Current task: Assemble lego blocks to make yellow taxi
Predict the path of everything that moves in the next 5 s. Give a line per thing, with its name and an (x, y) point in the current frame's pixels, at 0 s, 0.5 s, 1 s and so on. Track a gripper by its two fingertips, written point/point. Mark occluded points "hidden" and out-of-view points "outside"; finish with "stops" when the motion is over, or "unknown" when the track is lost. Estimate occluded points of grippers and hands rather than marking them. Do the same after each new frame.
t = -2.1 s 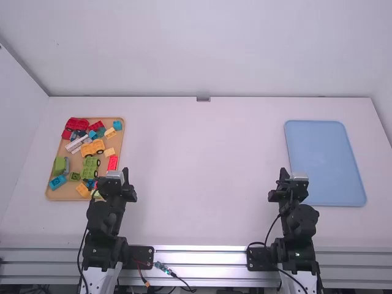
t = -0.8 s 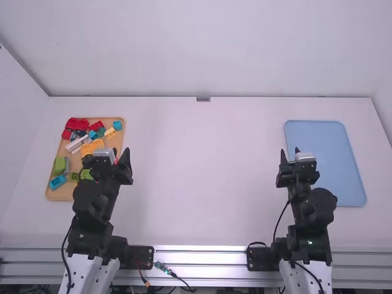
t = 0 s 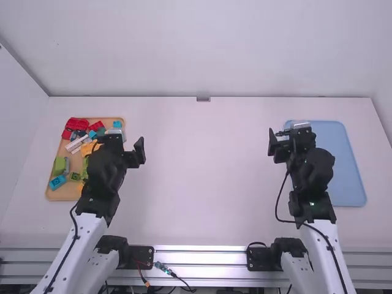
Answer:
robot's left gripper: (120, 139)/(142, 138) (123, 144)/(149, 144) (121, 145)/(145, 141) (97, 141)/(119, 128) (83, 136)/(99, 118) (88, 139)/(102, 120) (93, 144)/(101, 123) (88, 152)/(91, 129) (91, 156)/(95, 134) (94, 153)/(96, 135) (99, 156)/(98, 139)
robot's right gripper: (270, 129)/(296, 125) (258, 135)/(286, 129) (255, 135)/(282, 131) (254, 135)/(279, 131) (253, 135)/(279, 131) (254, 133)/(279, 129) (254, 132)/(279, 128) (254, 132)/(279, 128) (254, 132)/(279, 130) (244, 134)/(269, 129) (244, 135)/(269, 129)

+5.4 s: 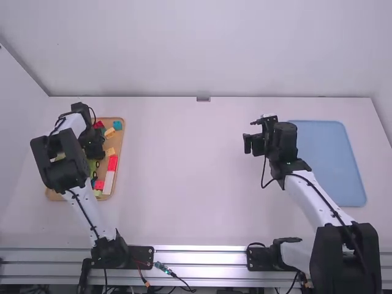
yellow wheeled car base: hidden hidden (89, 150) (89, 150) (91, 149) (96, 143) (132, 140) (177, 160) (191, 181) (193, 185) (193, 184)
robot's left gripper: (101, 159)/(99, 144) (96, 160)/(95, 142) (93, 157)/(93, 141) (94, 157)/(94, 145) (95, 158)/(96, 146) (99, 149)/(103, 137) (131, 142)/(143, 134) (171, 162)/(181, 171) (190, 176)/(190, 189) (191, 175)/(190, 191) (191, 169)/(189, 191)

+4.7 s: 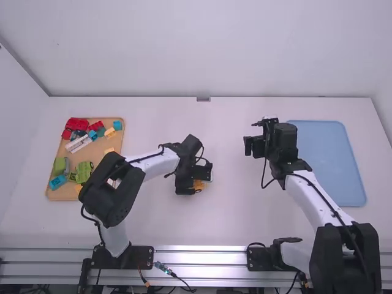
robot's left gripper: (192, 171)/(190, 193) (189, 156)/(188, 179) (127, 116)/(146, 130) (91, 137)/(112, 123) (99, 146)/(114, 129) (108, 150)/(117, 129) (114, 159)/(115, 139) (114, 154)/(112, 139) (113, 154)/(110, 140) (113, 155)/(109, 143) (112, 148)/(111, 145)

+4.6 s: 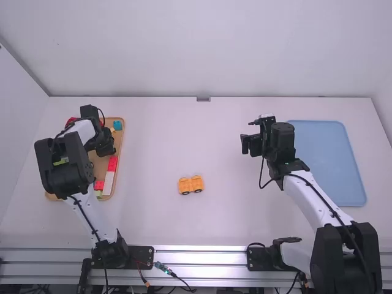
robot's left gripper: (113, 153)/(110, 142) (112, 148)/(111, 145) (113, 153)/(112, 149) (109, 155)/(109, 151) (129, 156)/(130, 152) (150, 166)/(151, 161) (162, 178)/(163, 173) (163, 186)/(163, 182) (164, 194)/(164, 183) (162, 187)/(166, 170) (161, 150)/(185, 151)
robot's right gripper: (241, 135)/(266, 130) (241, 135)/(266, 130) (241, 135)/(266, 130) (241, 135)/(266, 130) (241, 135)/(266, 130) (241, 136)/(266, 130) (239, 136)/(264, 130) (239, 136)/(264, 130) (239, 137)/(264, 131) (239, 138)/(264, 132) (233, 144)/(256, 135)

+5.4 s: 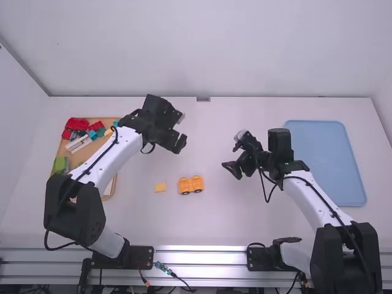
robot's left gripper: (164, 132)/(184, 144) (160, 151)/(166, 173) (161, 170)/(164, 195) (163, 173)/(165, 195) (165, 178)/(165, 195) (165, 183)/(165, 193) (165, 185)/(165, 191) (165, 184)/(165, 190) (165, 184)/(165, 190) (165, 183)/(166, 190) (167, 181)/(167, 187)
robot's right gripper: (222, 164)/(236, 146) (216, 180)/(220, 157) (206, 184)/(207, 160) (201, 189)/(202, 165) (202, 189)/(202, 165) (202, 189)/(202, 165) (201, 190)/(201, 167) (197, 193)/(196, 169) (192, 193)/(191, 172) (190, 194)/(189, 175) (190, 190)/(190, 177)

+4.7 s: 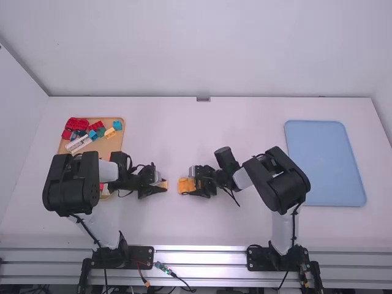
yellow wheeled car base: (190, 185) (192, 181) (198, 178) (200, 178) stops
small pale yellow brick: (162, 184) (163, 182) (175, 177) (188, 175) (190, 175) (193, 175) stops
robot's left gripper: (166, 182)/(166, 189) (167, 179)/(168, 185) (179, 172)/(179, 179) (193, 169)/(193, 176) (197, 169)/(197, 176) (197, 171)/(197, 177) (198, 172)/(198, 178) (199, 171)/(199, 178) (199, 172)/(200, 178) (200, 169)/(200, 181) (196, 168)/(197, 175)
robot's right gripper: (190, 193)/(189, 177) (192, 187)/(193, 174) (196, 183)/(198, 170) (200, 184)/(201, 170) stops

